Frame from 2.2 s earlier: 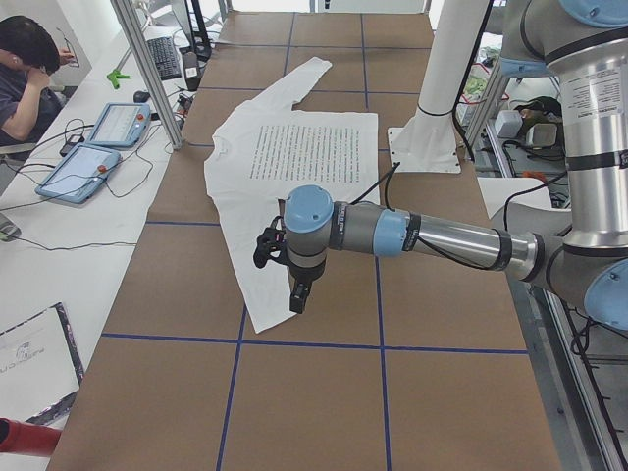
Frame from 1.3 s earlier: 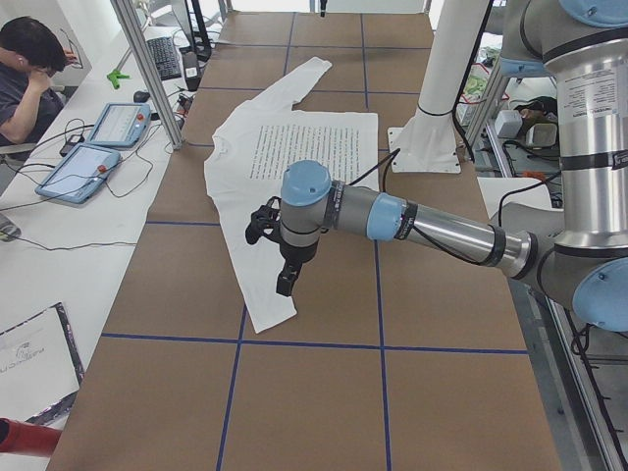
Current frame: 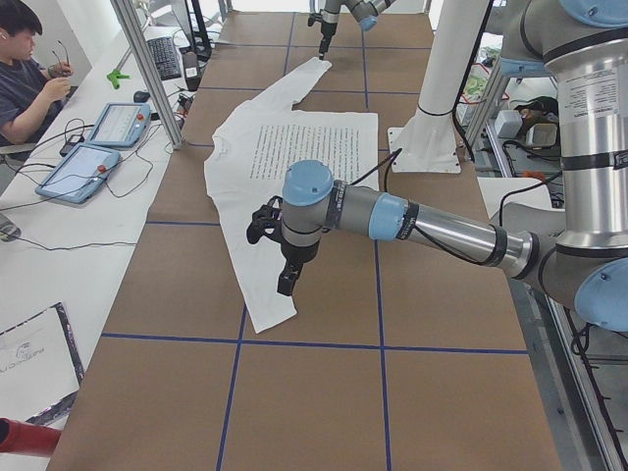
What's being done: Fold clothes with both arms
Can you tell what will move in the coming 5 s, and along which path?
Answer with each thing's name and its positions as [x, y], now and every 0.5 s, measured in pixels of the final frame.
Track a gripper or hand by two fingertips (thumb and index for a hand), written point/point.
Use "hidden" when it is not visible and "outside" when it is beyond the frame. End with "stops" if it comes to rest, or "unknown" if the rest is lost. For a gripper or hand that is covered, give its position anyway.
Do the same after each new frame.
hand on the left: [65, 80]/[70, 82] [48, 62]/[53, 62] [33, 44]/[38, 41] [40, 22]/[43, 18] [52, 24]/[55, 21] [70, 65]/[77, 69] [64, 97]/[71, 103] [47, 125]/[51, 132] [33, 148]/[35, 155] stops
hand on the right: [65, 65]/[71, 68] [56, 49]/[58, 47] [48, 35]/[47, 29] [68, 60]/[65, 63] [80, 75]/[77, 84] stops
robot's left gripper: [287, 292]/[302, 262] [288, 293]/[303, 263] [288, 293]/[303, 263] [288, 293]/[303, 263] [288, 293]/[303, 263] [288, 294]/[303, 264] [288, 296]/[303, 265] [289, 297]/[303, 267] [290, 300]/[304, 269] stops
robot's right gripper: [322, 60]/[326, 53] [323, 65]/[327, 59] [323, 67]/[326, 63] [324, 65]/[325, 65] [316, 65]/[316, 64] [285, 73]/[285, 72] [255, 87]/[255, 86] [240, 106]/[241, 105] [245, 122]/[246, 122] [260, 139]/[260, 138] [273, 150]/[273, 149]

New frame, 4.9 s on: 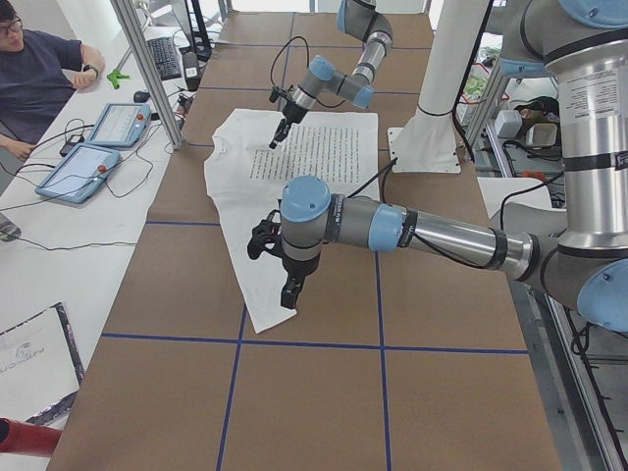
hand on the left: [31, 148]/[35, 155] [28, 143]/[31, 152] [24, 139]/[26, 148] [23, 135]/[25, 144] [23, 132]/[29, 140] [27, 132]/[35, 139] [31, 135]/[38, 142] stops
hand on the right: [76, 76]/[74, 84] [76, 75]/[74, 84] [77, 74]/[75, 83] [71, 65]/[69, 71] [58, 47]/[54, 48] [44, 24]/[39, 19] [36, 15]/[31, 8] [33, 19]/[28, 11] [31, 23]/[26, 14] [30, 25]/[25, 16] [30, 28]/[24, 19]
robot's left gripper: [291, 304]/[304, 273] [291, 306]/[304, 274] [291, 306]/[305, 275] [287, 302]/[301, 271] [279, 294]/[294, 264] [246, 261]/[269, 236] [223, 219]/[245, 195] [236, 182]/[251, 159] [249, 164]/[259, 144] [254, 165]/[258, 148] [261, 174]/[263, 159]
robot's right gripper: [271, 148]/[271, 148] [280, 154]/[280, 154] [283, 158]/[283, 152] [279, 151]/[281, 138] [251, 119]/[255, 107] [236, 85]/[240, 75] [239, 59]/[241, 50] [247, 43]/[247, 34] [252, 39]/[252, 31] stops

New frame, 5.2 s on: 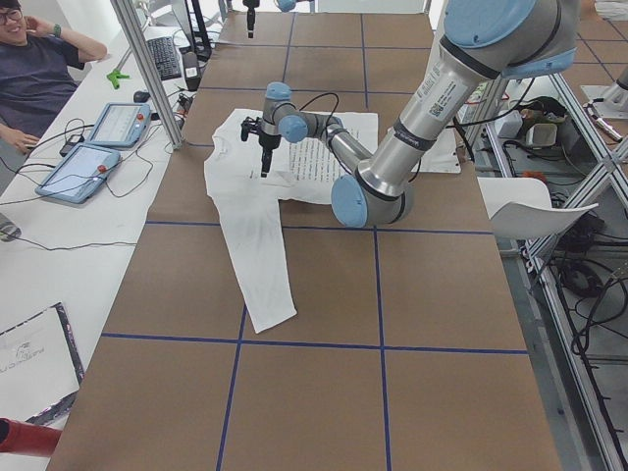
hand on the right: [29, 28]/[24, 20] [29, 22]/[23, 13] [30, 19]/[24, 11] [33, 17]/[28, 10] [36, 15]/[31, 10] [37, 15]/[32, 10] [37, 16]/[32, 10] [37, 16]/[32, 10] [37, 14]/[32, 8] stops
robot's left gripper: [263, 177]/[265, 162] [268, 181]/[269, 167] [270, 185]/[271, 171] [269, 189]/[270, 176] [257, 196]/[261, 183] [237, 201]/[245, 187] [219, 198]/[234, 184] [200, 226]/[224, 210] [215, 268]/[239, 248] [246, 309]/[263, 283] [278, 317]/[288, 292]
robot's right gripper: [252, 38]/[253, 30] [252, 39]/[253, 31] [252, 39]/[253, 31] [252, 39]/[253, 31] [252, 39]/[253, 31] [252, 39]/[253, 30] [258, 27]/[259, 19] [289, 15]/[287, 7] [319, 13]/[317, 4] [323, 13]/[322, 4] [323, 13]/[322, 4]

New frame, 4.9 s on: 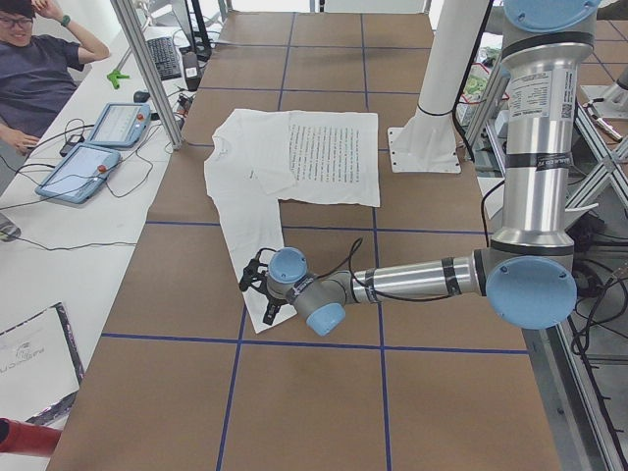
white long-sleeve shirt: [281, 186] [281, 186] [281, 186] [281, 186] [281, 186] [281, 186] [281, 183] [282, 176] [283, 170] [285, 166] [287, 162]
hand on the right: [37, 11]/[32, 4] [44, 6]/[38, 2] [47, 6]/[41, 2] [42, 14]/[37, 6] [41, 16]/[36, 8] [41, 15]/[36, 7] [39, 17]/[35, 9] [35, 24]/[30, 14] [31, 30]/[26, 20] stops
robot's left gripper: [270, 317]/[282, 291] [289, 322]/[300, 297] [288, 318]/[297, 297] [286, 319]/[294, 299] [286, 319]/[293, 302] [288, 315]/[292, 307] [283, 294]/[284, 293] [261, 258]/[262, 257] [238, 201]/[239, 200] [235, 152]/[236, 151] [255, 121]/[255, 120]

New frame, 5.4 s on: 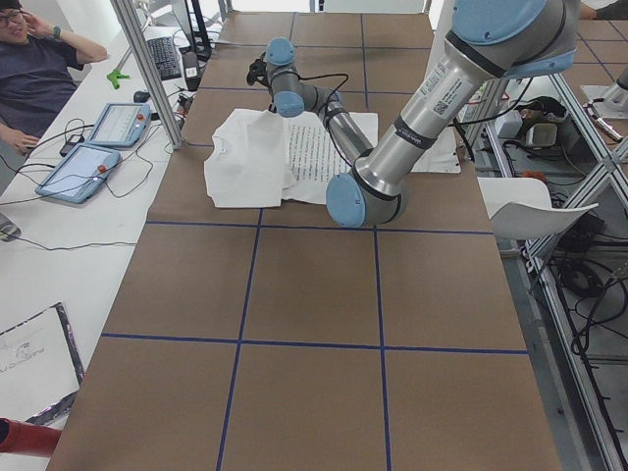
robot's left gripper: [279, 110]/[279, 109] [294, 112]/[294, 111] [304, 118]/[304, 117] [306, 124]/[314, 111] [297, 132]/[307, 115] [274, 136]/[286, 120] [254, 142]/[270, 127] [245, 149]/[264, 135] [242, 157]/[261, 143] stops
robot's right gripper: [323, 11]/[322, 3] [323, 11]/[322, 3] [323, 12]/[322, 3] [322, 11]/[321, 3] [315, 10]/[316, 2] [304, 18]/[305, 9] [293, 42]/[295, 32] [290, 74]/[292, 62] [287, 102]/[290, 88] [282, 121]/[285, 105] [285, 131]/[288, 115]

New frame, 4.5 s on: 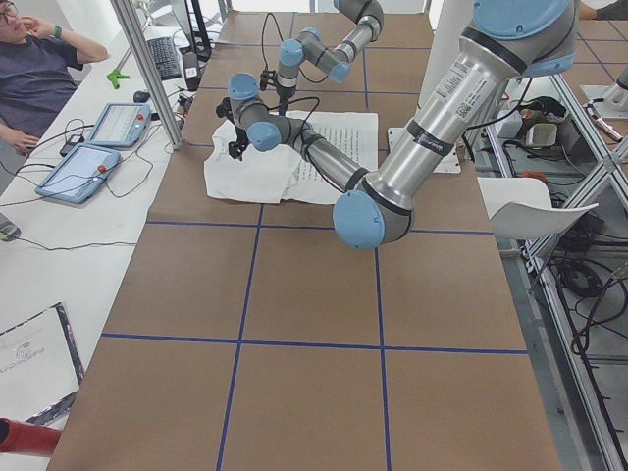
hand on the right: [27, 28]/[21, 20] [27, 27]/[20, 17] [27, 26]/[20, 15] [27, 26]/[20, 15] [27, 26]/[21, 14] [27, 26]/[21, 14] [28, 28]/[21, 18] [29, 35]/[22, 28] [30, 43]/[23, 37] [30, 42]/[21, 35] [29, 41]/[19, 32]
robot's left gripper: [241, 159]/[261, 145] [239, 159]/[259, 145] [238, 159]/[258, 145] [238, 159]/[258, 145] [238, 159]/[258, 145] [238, 159]/[258, 145] [238, 159]/[258, 145] [238, 159]/[258, 144] [240, 157]/[259, 143] [263, 158]/[279, 141] [300, 162]/[311, 142]
robot's right gripper: [282, 120]/[285, 105] [285, 131]/[288, 114] [289, 140]/[291, 123] [291, 143]/[293, 125] [291, 143]/[293, 126] [292, 142]/[294, 125] [295, 133]/[296, 115] [301, 115]/[300, 97] [304, 96]/[302, 78] [316, 77]/[316, 61] [326, 77]/[327, 65]

